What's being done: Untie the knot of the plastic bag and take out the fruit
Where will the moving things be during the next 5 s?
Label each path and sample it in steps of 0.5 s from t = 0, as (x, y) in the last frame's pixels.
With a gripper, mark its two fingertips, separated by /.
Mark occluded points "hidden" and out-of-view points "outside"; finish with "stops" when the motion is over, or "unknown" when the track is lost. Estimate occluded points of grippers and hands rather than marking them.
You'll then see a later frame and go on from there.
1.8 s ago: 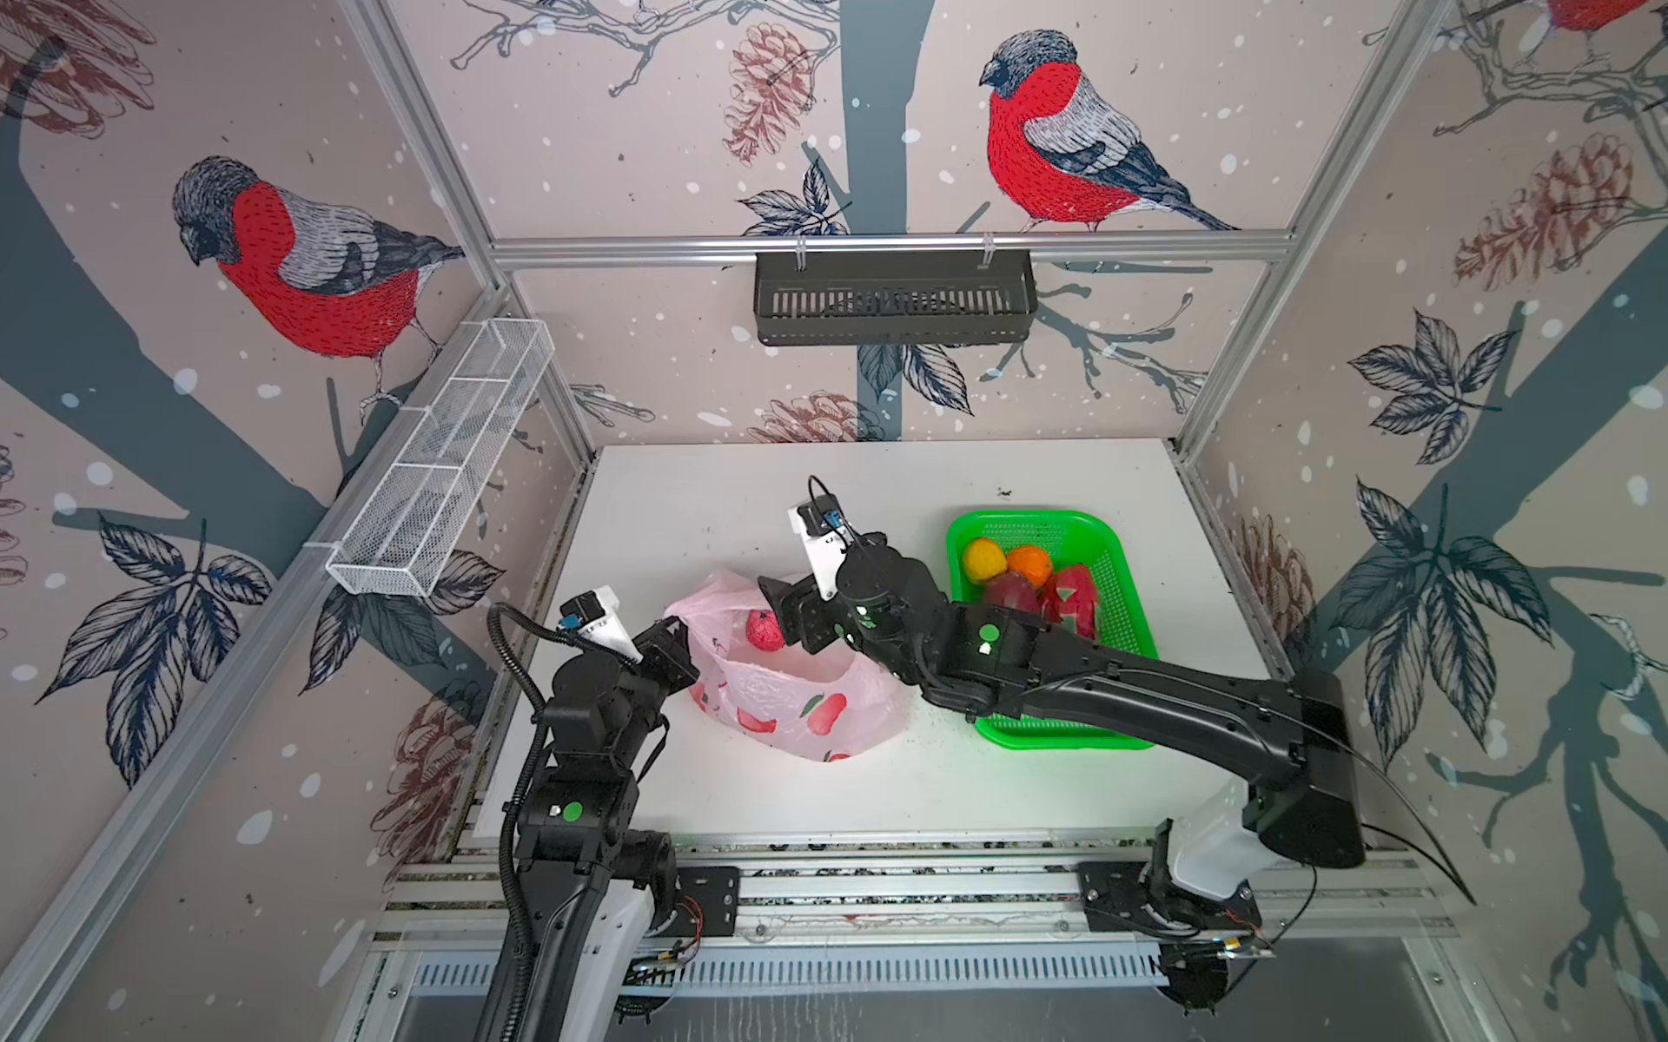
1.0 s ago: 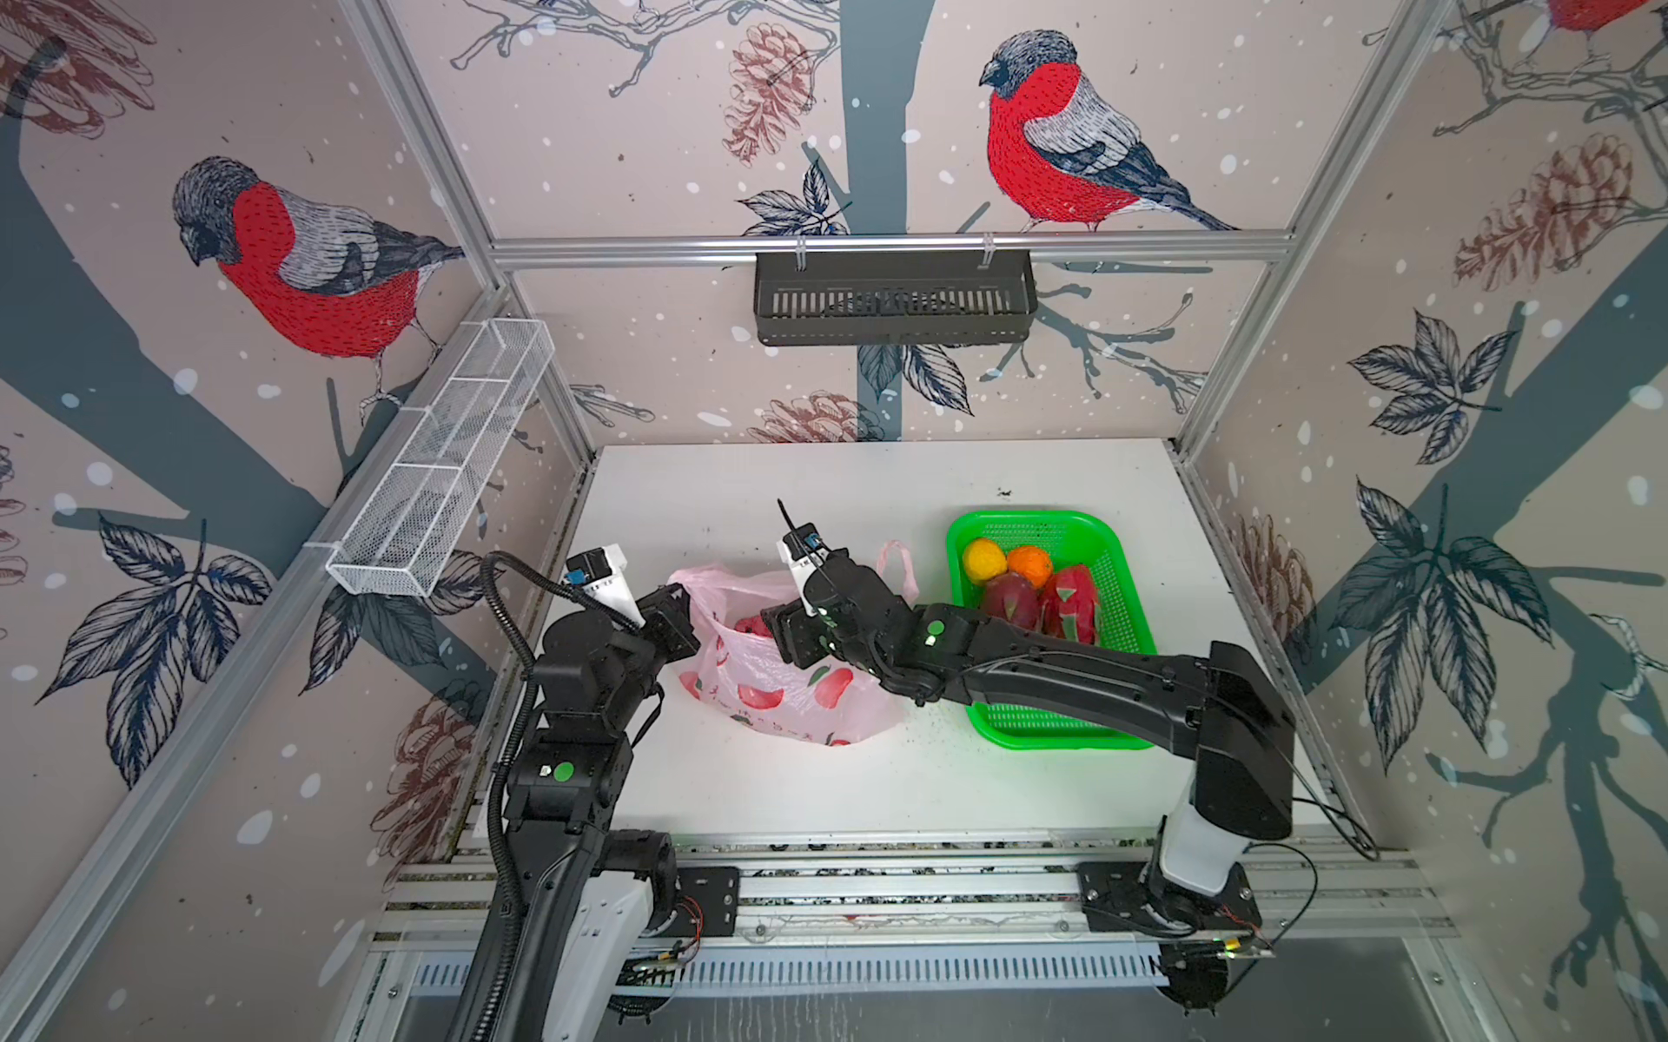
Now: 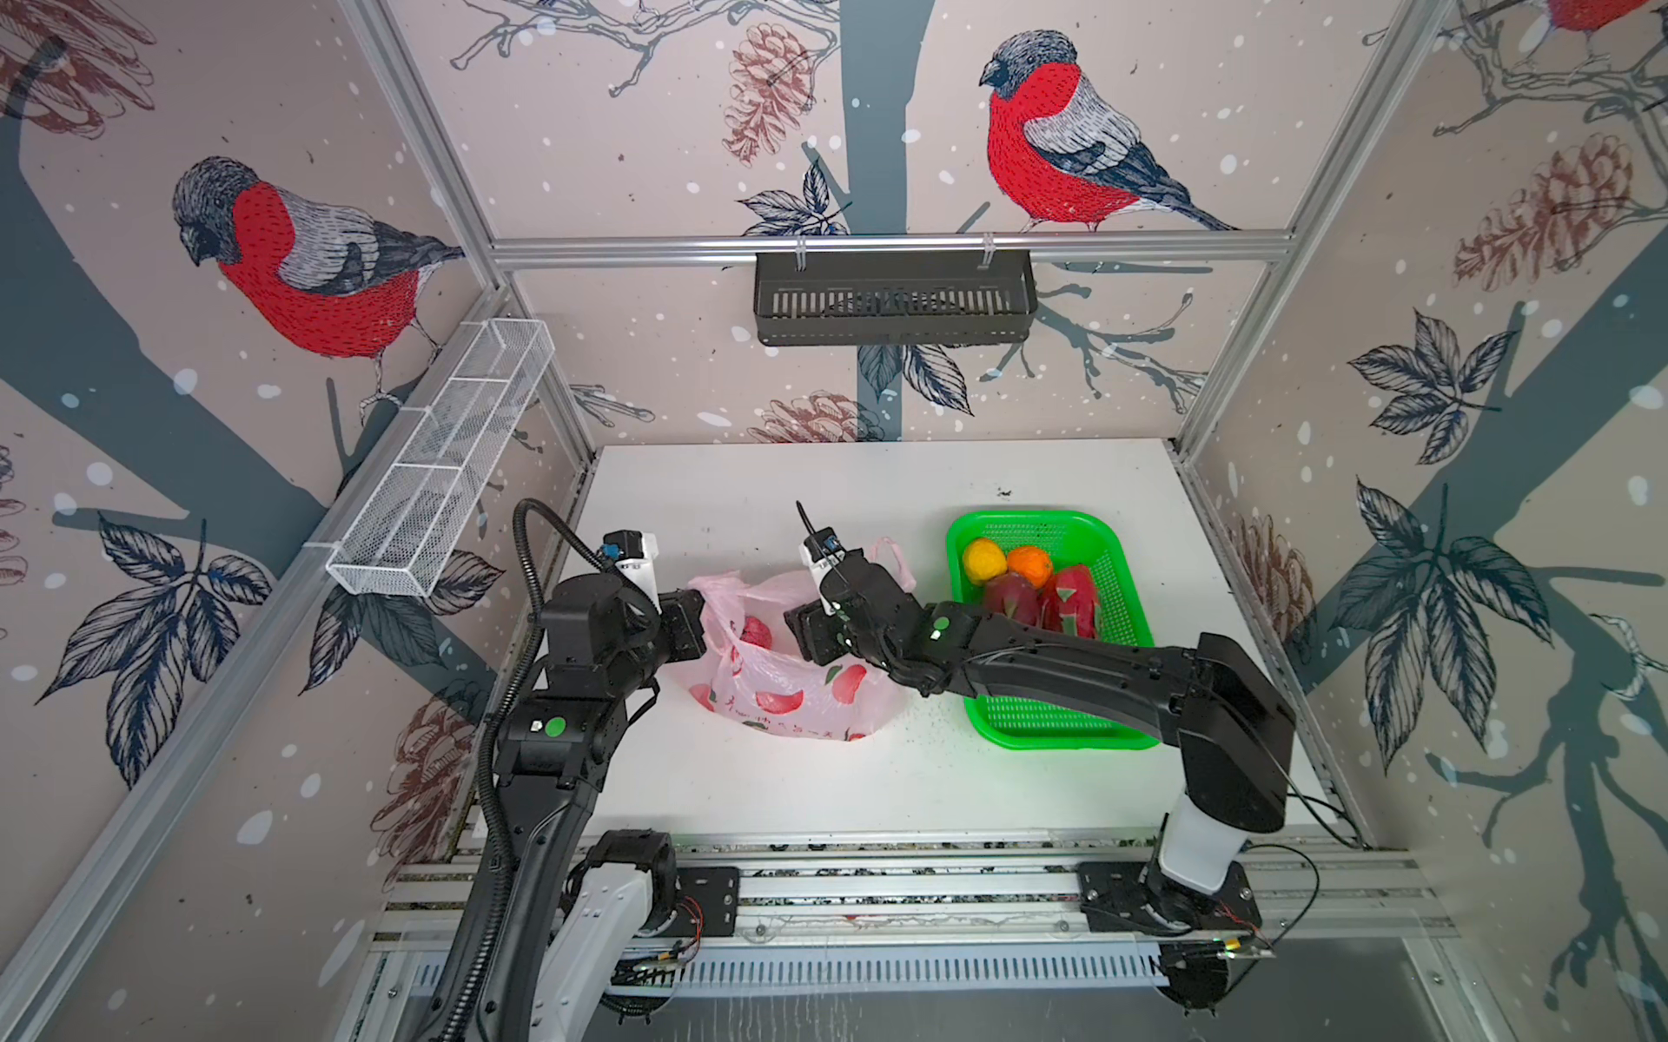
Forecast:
pink plastic bag: (792, 651) (790, 683) (782, 688) (784, 669) (784, 669) (782, 669) (776, 668) (770, 667) stops
robot's left gripper: (700, 593)/(702, 593) (704, 621)/(705, 620) (690, 639)/(691, 638) (700, 644)/(701, 643) (700, 625)/(701, 624) (706, 612)/(708, 612) (717, 586)/(718, 586) (726, 587)/(727, 587) (708, 636)/(710, 635) (687, 651)/(688, 651) (699, 656)/(700, 656)
robot's right gripper: (785, 619)/(823, 601) (774, 695)/(807, 668) (781, 707)/(818, 682) (767, 646)/(812, 629) (759, 671)/(787, 657) (754, 664)/(782, 652) (753, 666)/(780, 653) (753, 647)/(786, 634) (740, 663)/(784, 642) (729, 657)/(784, 635) (730, 640)/(790, 628)

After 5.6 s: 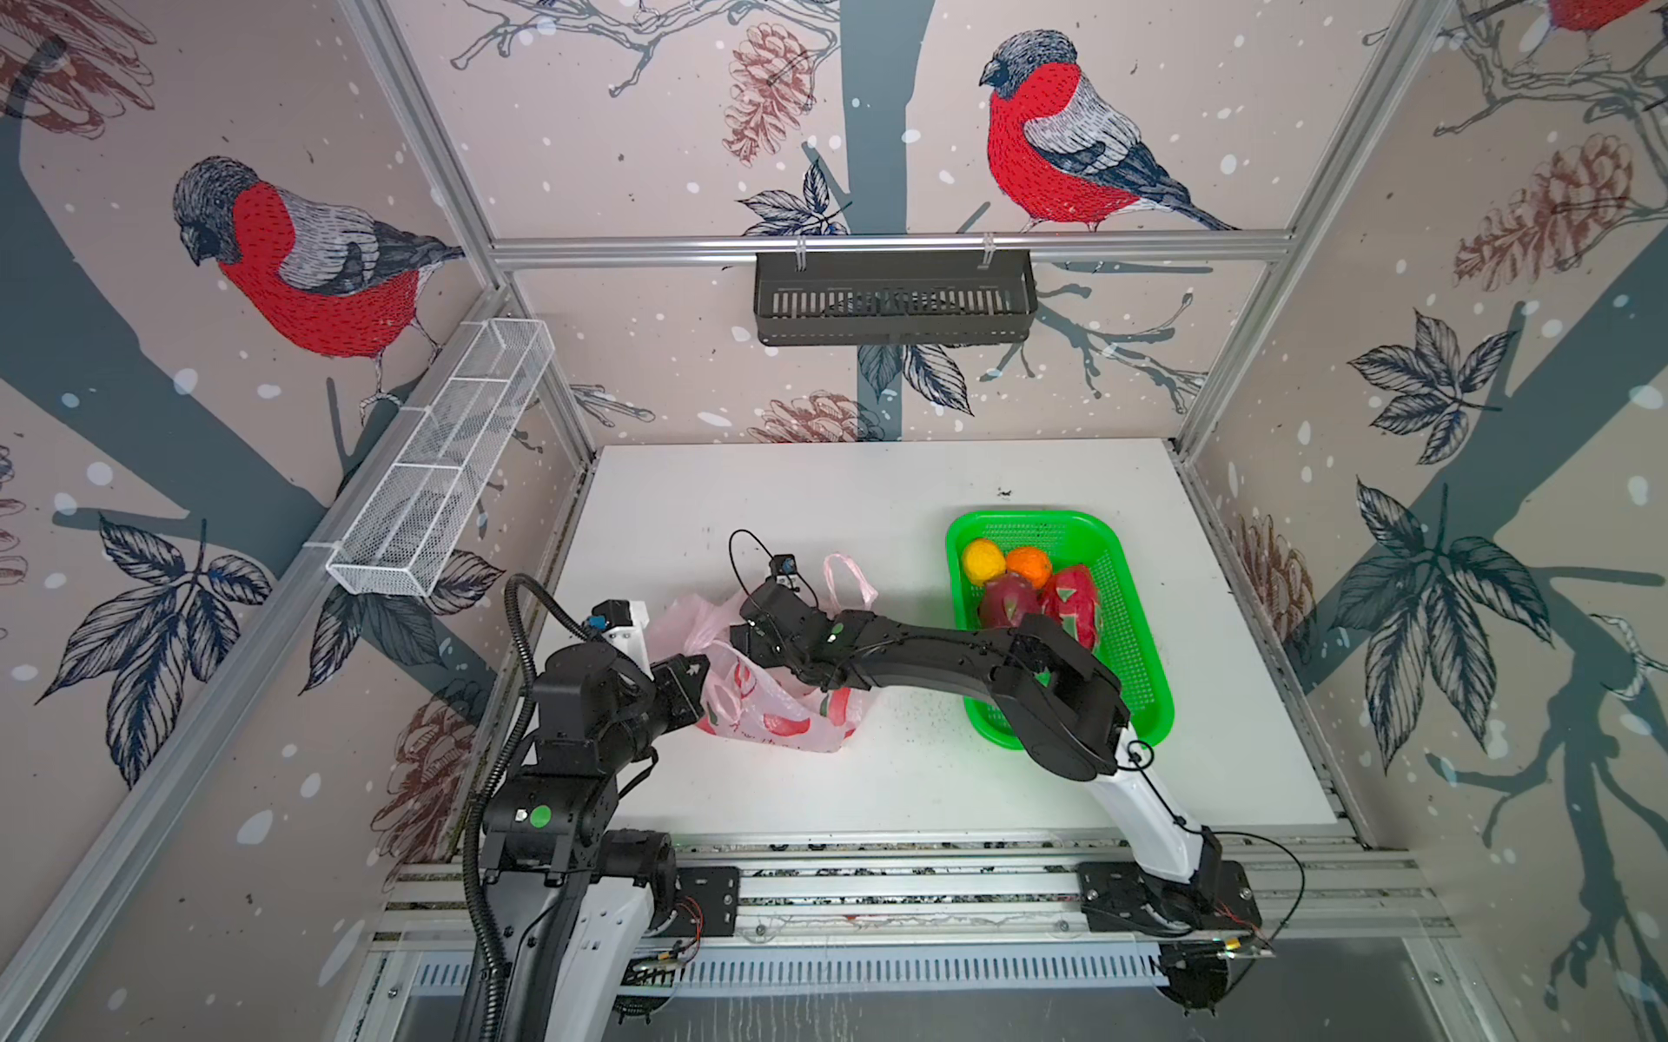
robot's left gripper: (705, 660)/(706, 659) (710, 661)/(711, 660) (711, 663)/(712, 662) (709, 659)/(710, 659) (710, 651)/(711, 650) (711, 648)/(712, 648) (713, 650)/(714, 650) (713, 648)/(714, 647) (720, 658)/(721, 657) (741, 667)/(742, 667) (747, 670)/(748, 670)
robot's right gripper: (732, 636)/(792, 630) (742, 636)/(793, 634) (748, 637)/(788, 636) (757, 638)/(790, 637) (766, 632)/(796, 631) (776, 625)/(805, 623) (777, 612)/(807, 611) (759, 618)/(795, 615) (745, 612)/(799, 609) (743, 602)/(797, 606) (753, 601)/(794, 607)

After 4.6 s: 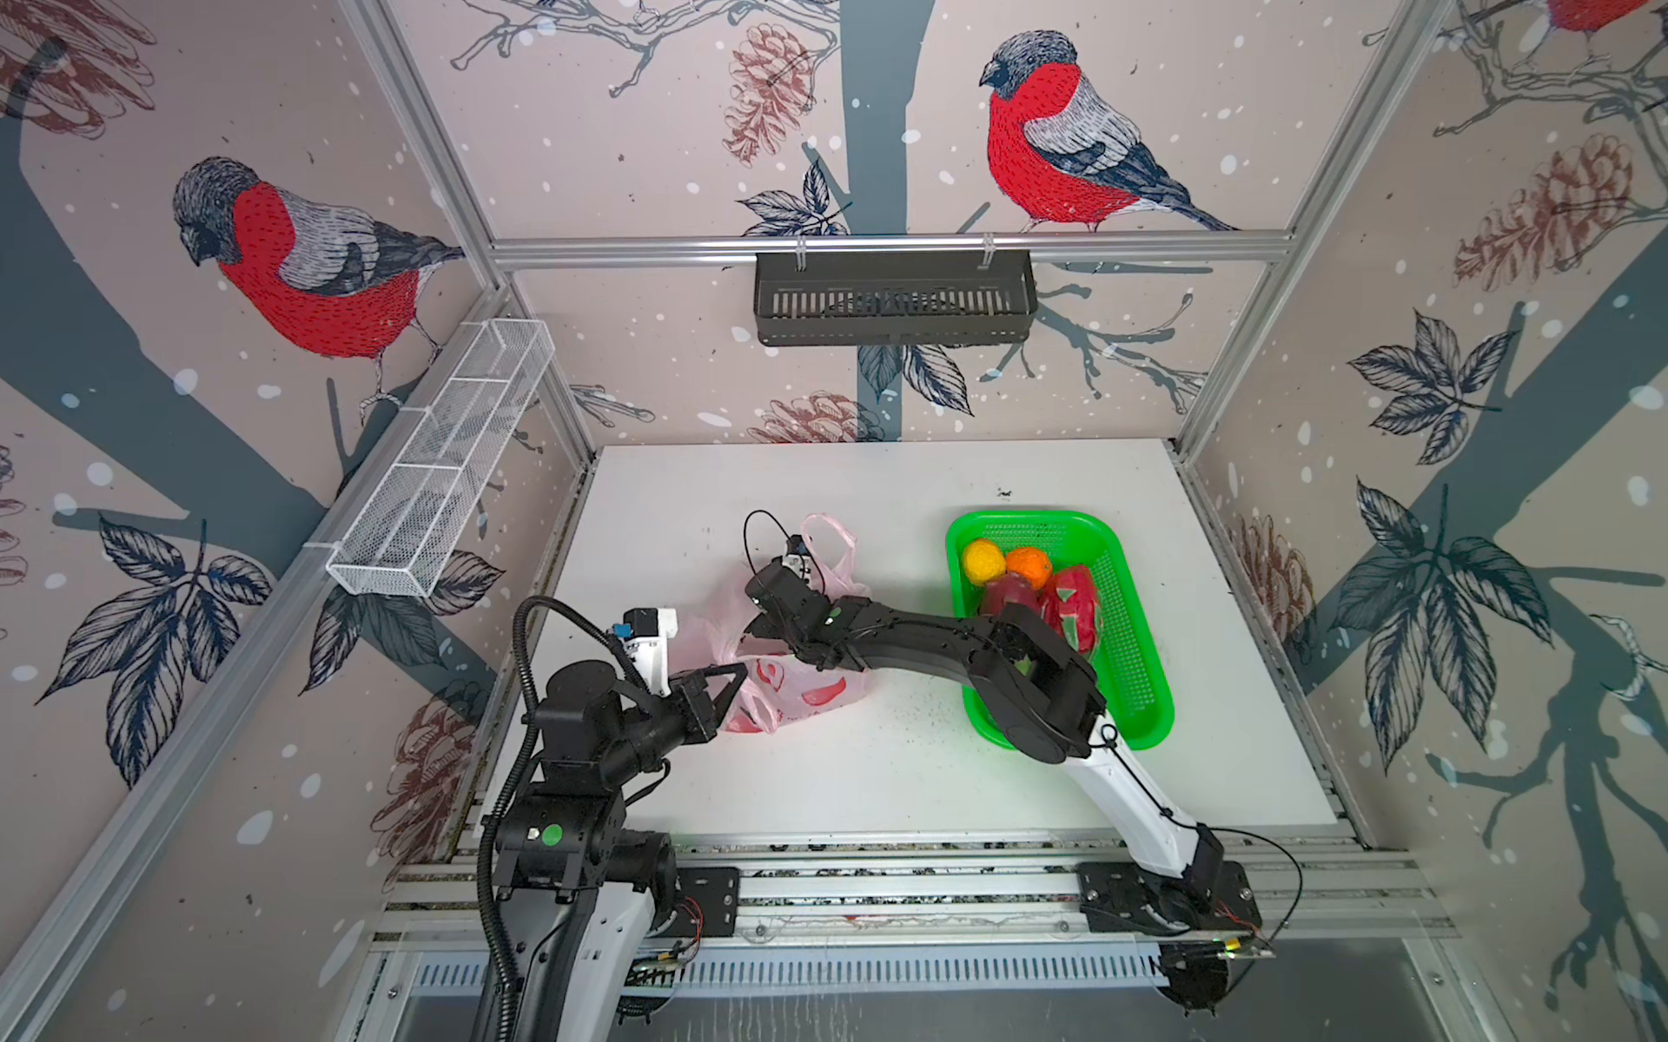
robot's left gripper: (744, 668)/(744, 667) (747, 671)/(748, 670) (738, 682)/(739, 681) (724, 707)/(726, 706) (750, 706)/(752, 705) (767, 717)/(768, 717) (768, 720)/(769, 721) (755, 724)/(756, 724) (744, 731)/(746, 731) (744, 729)/(746, 729) (737, 697)/(738, 697)
robot's right gripper: (743, 601)/(797, 606) (757, 602)/(794, 608) (793, 615)/(814, 617) (803, 623)/(827, 625) (761, 606)/(808, 616) (743, 588)/(790, 604) (748, 588)/(783, 601) (778, 597)/(797, 604) (799, 604)/(824, 613) stops

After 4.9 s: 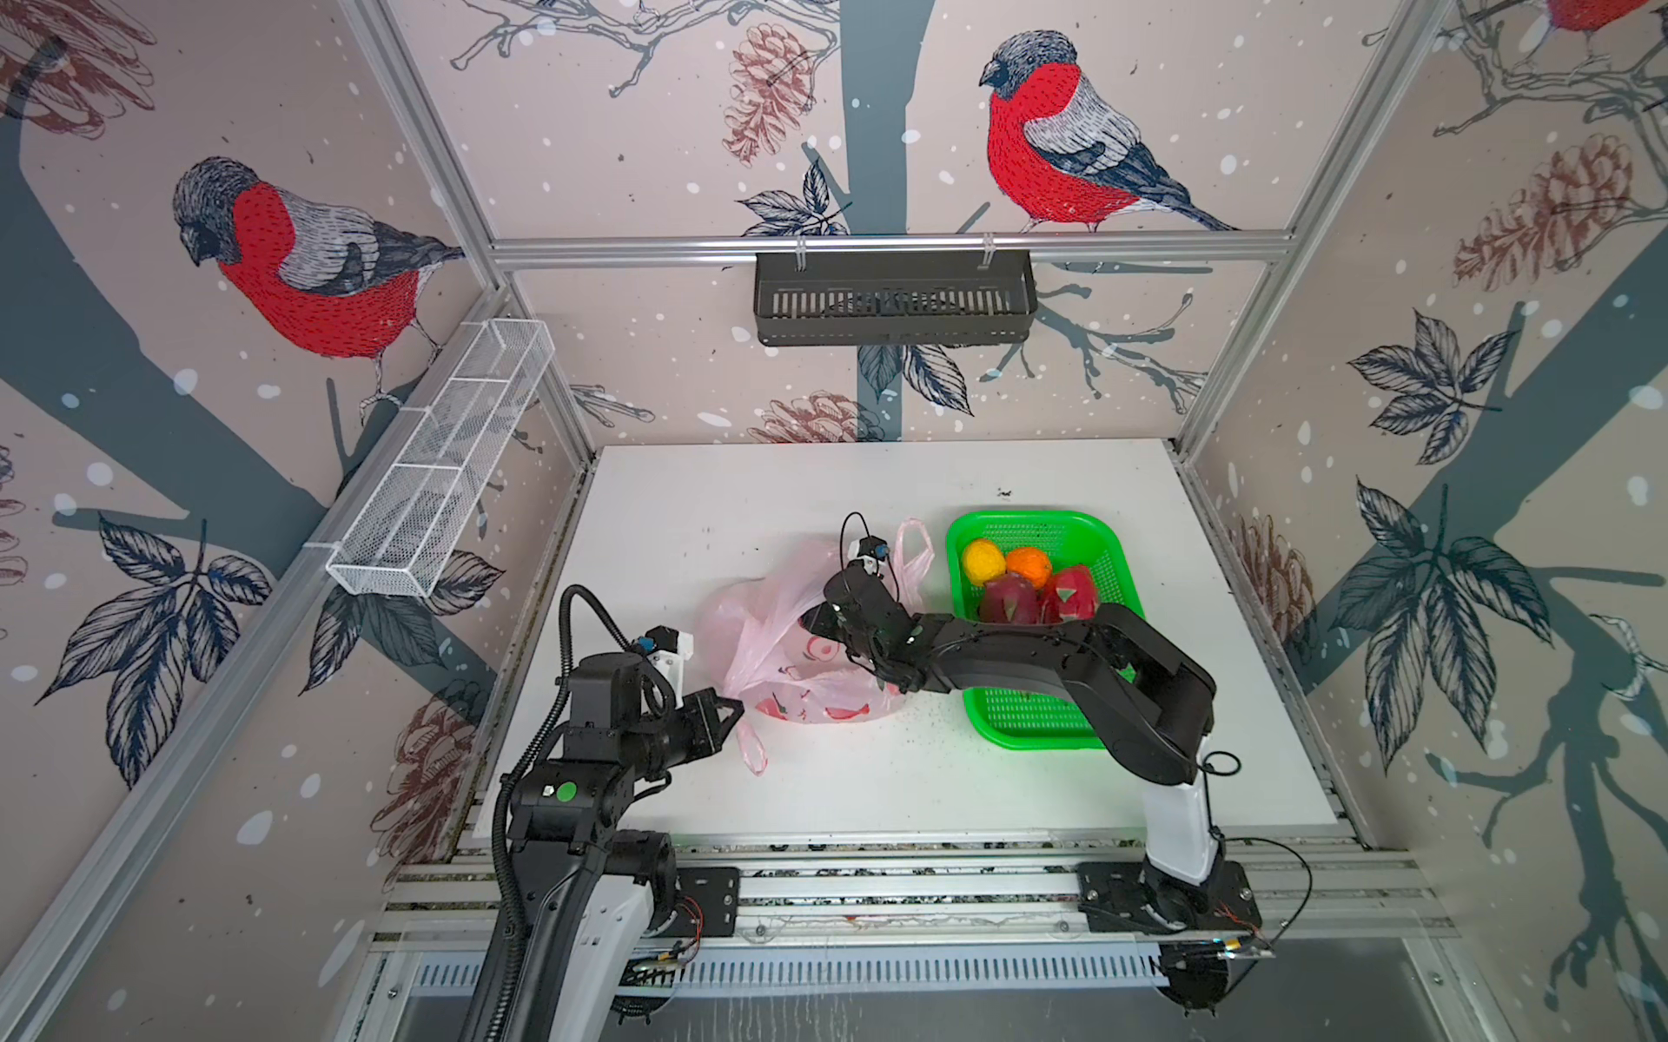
red apple: hidden (803, 612) (810, 605) (862, 580) (970, 560) (1032, 620) (1043, 672) (1048, 699) stops
robot's left gripper: (741, 707)/(742, 706) (719, 653)/(720, 652) (708, 625)/(709, 624) (704, 605)/(705, 604) (709, 596)/(710, 595) (696, 594)/(722, 579) (693, 582)/(729, 566) (667, 574)/(718, 554) (629, 568)/(691, 540) (594, 581)/(656, 545) (600, 603)/(662, 575)
robot's right gripper: (802, 595)/(828, 604) (789, 601)/(817, 606) (785, 608)/(816, 607) (829, 578)/(862, 577) (946, 553)/(980, 560) (1024, 602)/(1057, 613) (1040, 647)/(1072, 659) (1036, 655)/(1079, 673) (1039, 630)/(1098, 659) (1153, 573)/(1212, 617) (1167, 589)/(1229, 627)

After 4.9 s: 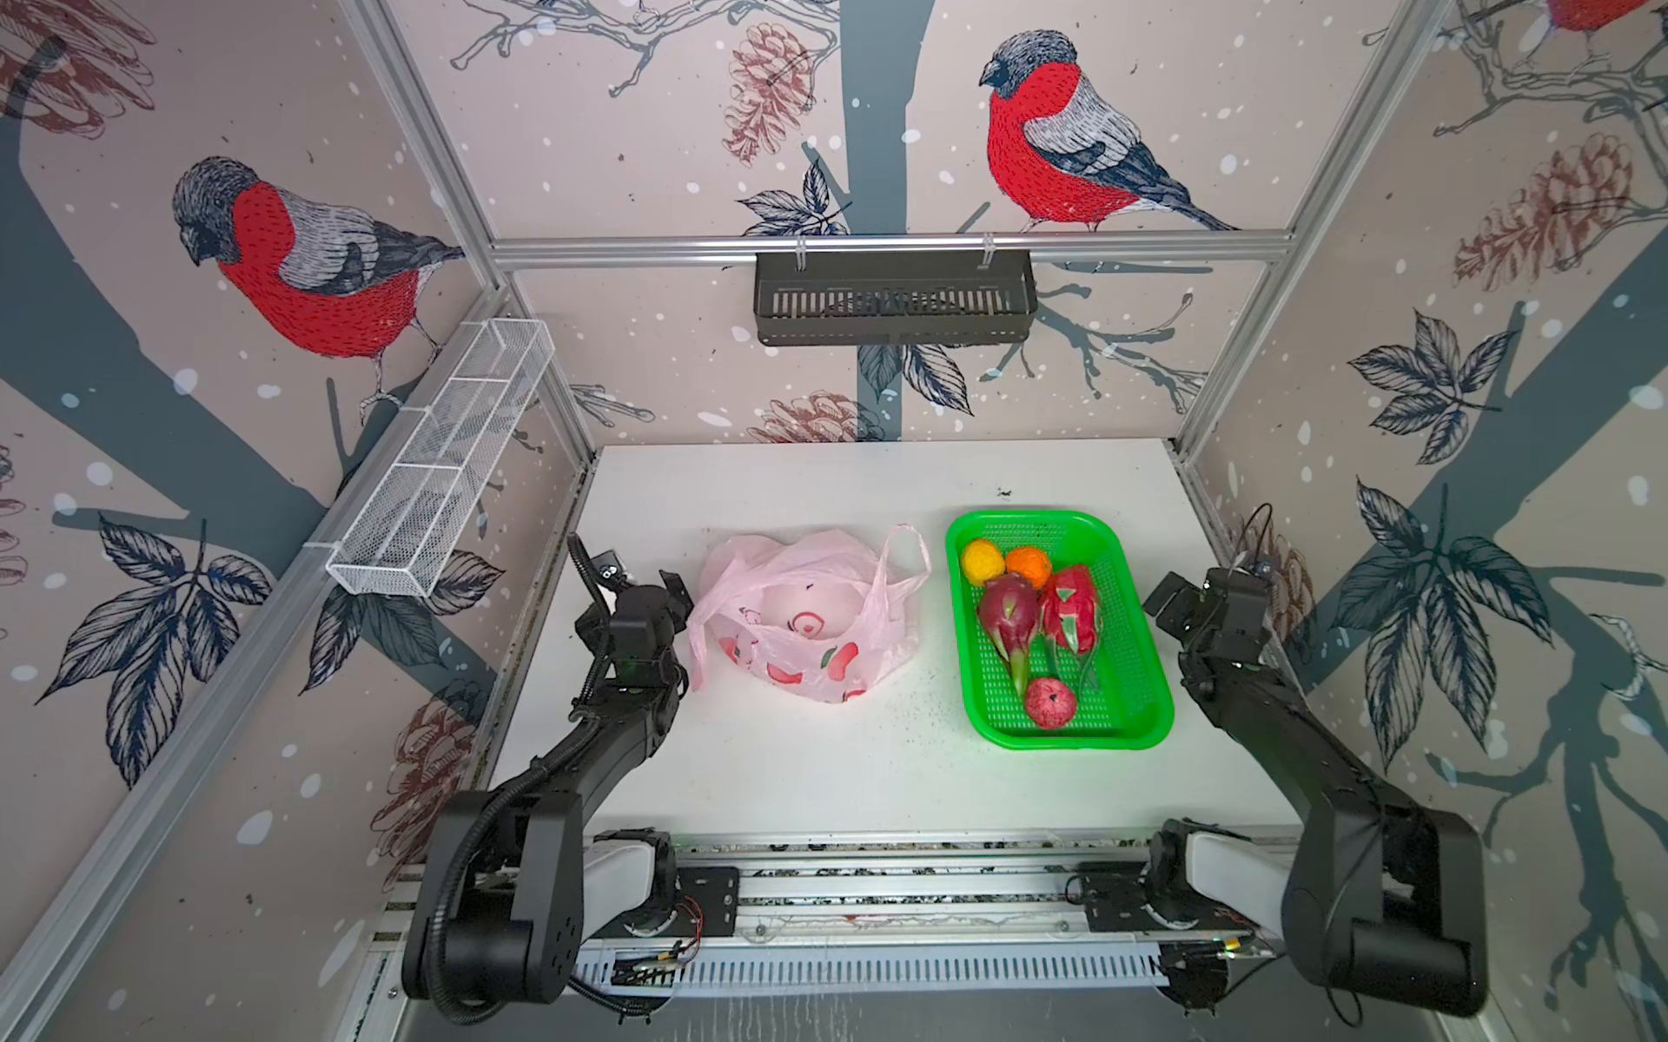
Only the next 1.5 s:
robot's left gripper: (597, 603)/(659, 573) (612, 601)/(675, 581) (621, 605)/(685, 588) (629, 594)/(694, 582)
robot's right gripper: (1170, 585)/(1231, 624) (1162, 584)/(1228, 613) (1126, 587)/(1195, 603) (1103, 579)/(1171, 590)

